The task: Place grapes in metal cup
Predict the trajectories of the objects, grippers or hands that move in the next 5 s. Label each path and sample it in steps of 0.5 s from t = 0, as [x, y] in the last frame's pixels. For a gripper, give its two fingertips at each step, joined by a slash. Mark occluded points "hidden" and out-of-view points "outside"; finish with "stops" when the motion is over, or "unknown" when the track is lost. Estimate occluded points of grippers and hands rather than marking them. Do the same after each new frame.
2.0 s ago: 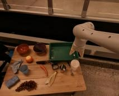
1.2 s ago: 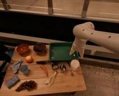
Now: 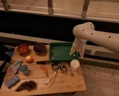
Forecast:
robot's right gripper: [72, 54]/[84, 57] [67, 56]/[78, 57] [56, 60]/[68, 59] [46, 67]/[57, 63] [39, 71]/[51, 66] [39, 72]/[51, 67] [34, 74]/[45, 67] [27, 79]/[36, 69] [25, 80]/[34, 70] [21, 83]/[28, 72] [22, 86]/[29, 75]

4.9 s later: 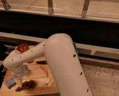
bunch of dark red grapes: [27, 86] [27, 86] [26, 87] [26, 86] [26, 83] [28, 77] [37, 66] [42, 62] [46, 61] [53, 60] [59, 63]
robot's right gripper: [21, 86]/[28, 75] [25, 87]/[32, 77] [26, 87]/[32, 79] [28, 83]/[29, 82] [26, 81]/[27, 80] [27, 73]/[28, 72] [37, 62]/[37, 61] [45, 57]/[46, 57] [47, 57]/[47, 57] [55, 55]/[56, 55] [62, 58]/[63, 58]

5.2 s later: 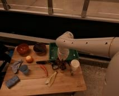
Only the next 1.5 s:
bunch of dark red grapes: [61, 64] [63, 65] [62, 66] [62, 67]
robot's right gripper: [63, 59]/[64, 59] [64, 61]/[67, 61] [59, 63]/[69, 62] [57, 63]/[69, 61]

